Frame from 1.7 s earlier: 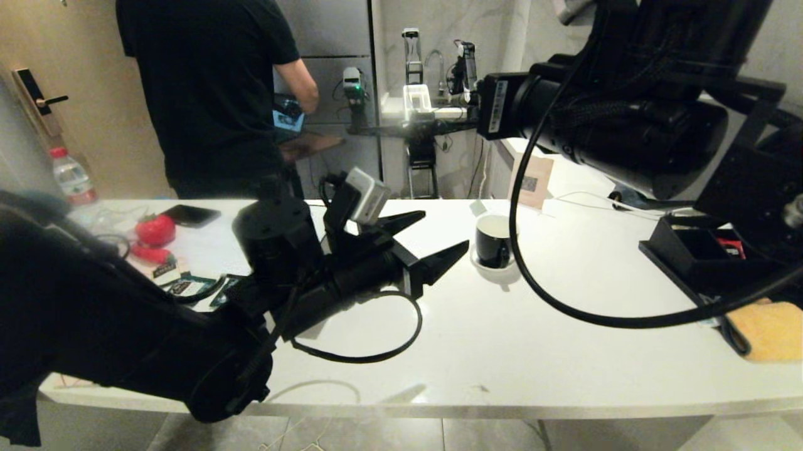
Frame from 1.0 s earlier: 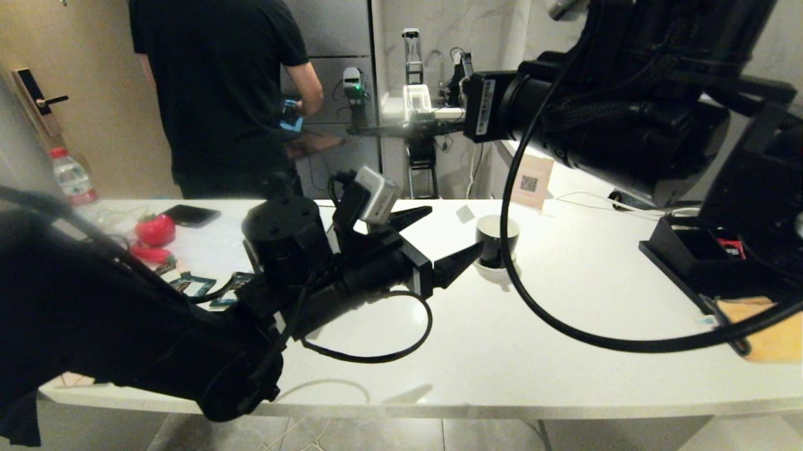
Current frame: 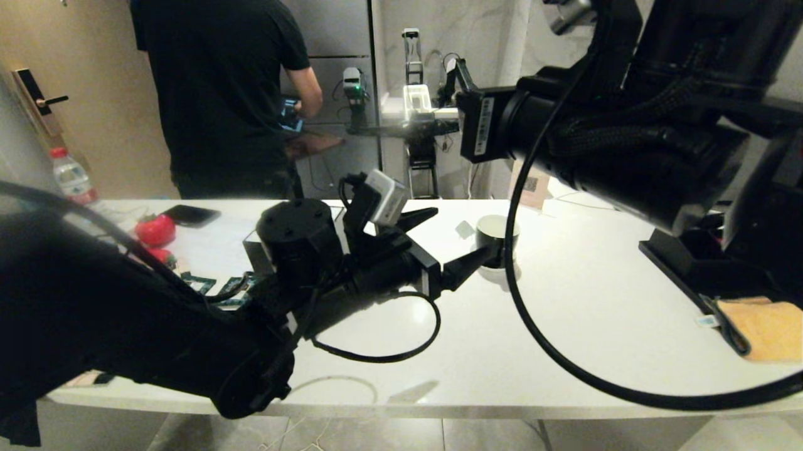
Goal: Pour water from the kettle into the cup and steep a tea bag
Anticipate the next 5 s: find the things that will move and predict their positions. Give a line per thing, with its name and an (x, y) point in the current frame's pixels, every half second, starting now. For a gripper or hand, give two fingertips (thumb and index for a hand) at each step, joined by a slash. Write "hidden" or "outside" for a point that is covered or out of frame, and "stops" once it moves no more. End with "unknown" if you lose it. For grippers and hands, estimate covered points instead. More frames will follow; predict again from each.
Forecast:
hand on the right: (301, 110)/(307, 115) (302, 113)/(308, 118) (302, 114)/(309, 119) (302, 114)/(309, 119) (300, 109)/(306, 114) (296, 101)/(302, 105) (298, 87)/(305, 92) (300, 80)/(309, 86) stops

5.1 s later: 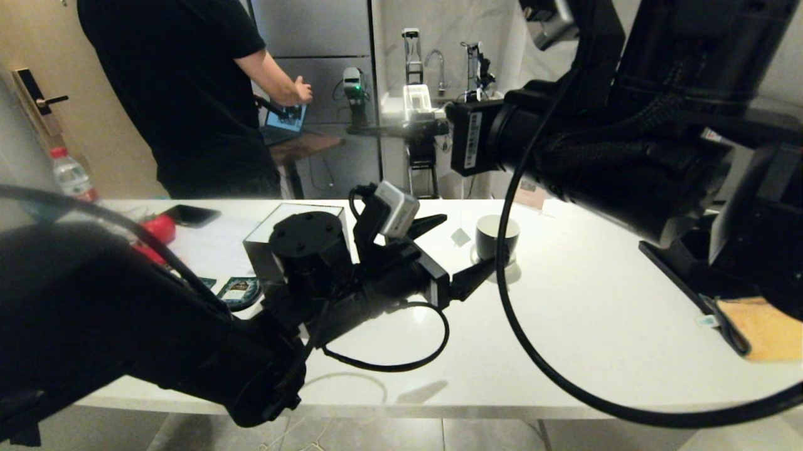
hand on the right: (300, 79)/(310, 85) (301, 78)/(311, 84) (298, 78)/(305, 84) (302, 88)/(308, 95) (308, 98)/(313, 107) (313, 104)/(319, 113) (316, 109)/(321, 118) (319, 111)/(322, 119) (319, 111)/(323, 119) (318, 109)/(322, 117) (311, 99)/(316, 109)
robot's left gripper: (446, 214)/(504, 250) (455, 218)/(492, 241) (472, 228)/(473, 229) (471, 229)/(473, 229) (467, 231)/(469, 232) (465, 229)/(466, 230) (465, 232)/(466, 233) stops
robot's right gripper: (452, 110)/(454, 110) (452, 111)/(454, 111) (452, 112)/(454, 112) (452, 113)/(454, 112) (466, 117)/(468, 117) (495, 129)/(496, 129) (506, 157)/(508, 157) (509, 184)/(511, 183) (510, 204)/(512, 204) (512, 213)/(513, 213) (495, 216)/(529, 212)

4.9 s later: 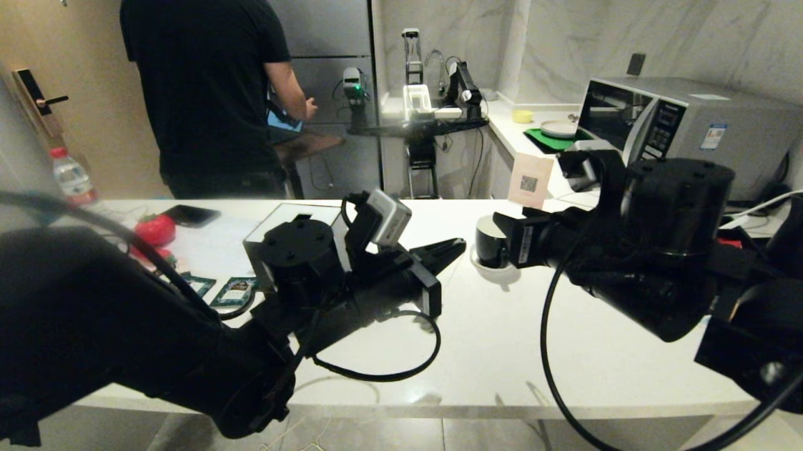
pyramid tea bag: hidden hidden (442, 341) (433, 343) (456, 313) (470, 306) (480, 308) (489, 311) (483, 340) (476, 369) (479, 372)
hand on the right: (311, 99)/(316, 109) (312, 100)/(316, 110) (312, 100)/(316, 110) (316, 101)/(320, 111) (322, 106)/(325, 115) (324, 109)/(327, 117) (325, 110)/(328, 118) (326, 112)/(329, 119) (328, 115)/(330, 122) stops
robot's left gripper: (465, 237)/(466, 238) (464, 239)/(465, 239) (463, 242)/(464, 243) (468, 244)/(469, 245) (467, 245)/(468, 246) (471, 258)/(472, 259) (480, 267)/(482, 268) (480, 268)/(482, 269) (485, 270)/(487, 271) (487, 273)/(488, 274) (490, 275)/(492, 276)
robot's right gripper: (498, 215)/(527, 212) (493, 209)/(545, 205) (546, 192)/(613, 189) (652, 172)/(720, 172) (712, 176)/(715, 176) (758, 164)/(760, 164) outside outside outside outside outside

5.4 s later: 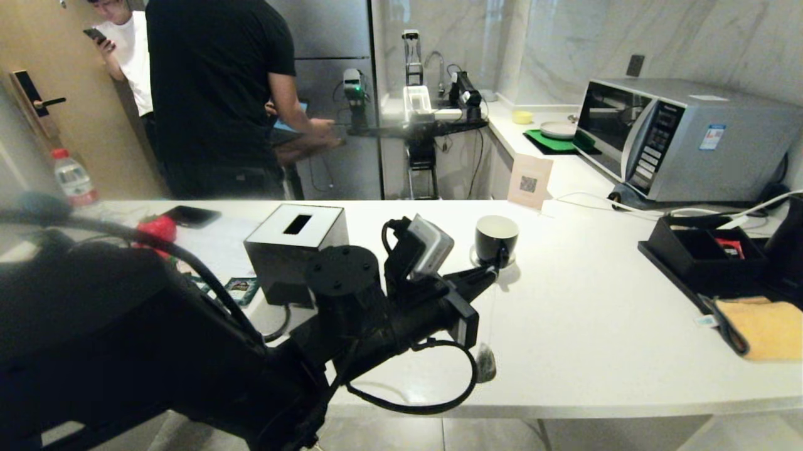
pyramid tea bag: (484, 365) (484, 327) (474, 286) (483, 287) (488, 247) (493, 225) (499, 224) (503, 219) (501, 224) (504, 222) (499, 236)
hand on the right: (333, 121)/(334, 128) (329, 116)/(330, 123) (319, 106)/(317, 115) (298, 87)/(303, 95) (296, 81)/(302, 90) (306, 86)/(311, 95) (313, 89)/(318, 99) (314, 90)/(318, 100) (310, 83)/(314, 93) (298, 72)/(304, 81) (286, 65)/(294, 72)
robot's left gripper: (497, 265)/(499, 266) (501, 245)/(503, 246) (496, 222)/(497, 222) (494, 196)/(496, 197) (494, 170)/(495, 171) (498, 148)/(500, 149) (508, 132)/(509, 133) (510, 130)/(512, 130) (509, 140)/(511, 140) (510, 147)/(511, 147) (510, 155)/(511, 156)

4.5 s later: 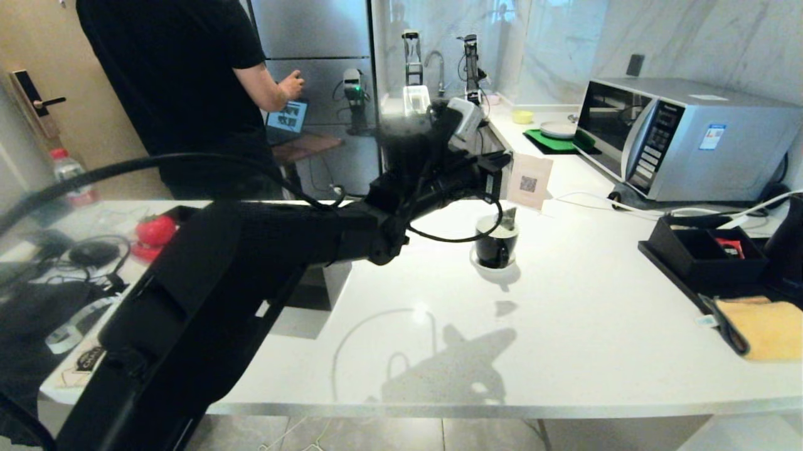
pyramid tea bag: (506, 220) (499, 237) (501, 247) (500, 253) (496, 249) (493, 234) (477, 238) (446, 257) (411, 279) (383, 297) (369, 303)
hand on the right: (297, 71)/(304, 80) (286, 64)/(293, 72) (273, 75)/(280, 81) (260, 104)/(265, 109) (259, 119)/(265, 123) (260, 121)/(266, 125) (256, 121)/(263, 125) (255, 122)/(263, 126) (255, 122)/(263, 127) (257, 132)/(265, 138) (262, 161)/(272, 168)
robot's left gripper: (510, 147)/(511, 148) (510, 156)/(511, 157) (508, 168)/(509, 169) (506, 174)/(507, 175) (505, 175)/(506, 176) (505, 165)/(507, 166) (487, 154)/(488, 155) (442, 176)/(443, 176) (400, 192)/(402, 193) (358, 208)/(360, 209) (340, 223)/(342, 224)

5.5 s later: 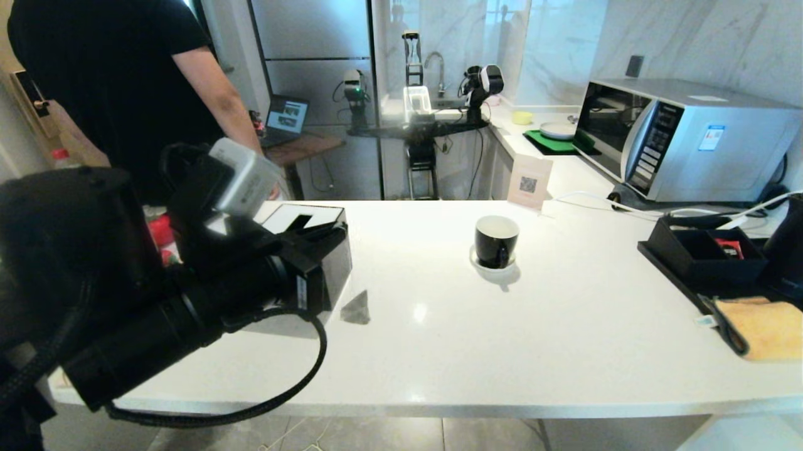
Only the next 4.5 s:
pyramid tea bag: (356, 309) (364, 329) (370, 322) (362, 318) (368, 328) (370, 325) (375, 335) (377, 336) (379, 360) (388, 321)
hand on the right: (267, 188)/(277, 197) (271, 191)/(281, 200) (275, 197)/(284, 207) (278, 196)/(288, 206) (272, 189)/(283, 198) (240, 157)/(252, 163) (206, 159)/(236, 172) (184, 161)/(227, 179) (178, 161)/(222, 179) (170, 158)/(216, 178)
robot's left gripper: (346, 223)/(348, 224) (352, 227)/(353, 227) (353, 227)/(354, 228) (353, 227)/(354, 228) (355, 230)/(357, 231) (356, 230)/(358, 231) (365, 239)/(367, 240) (372, 248)/(374, 249) stops

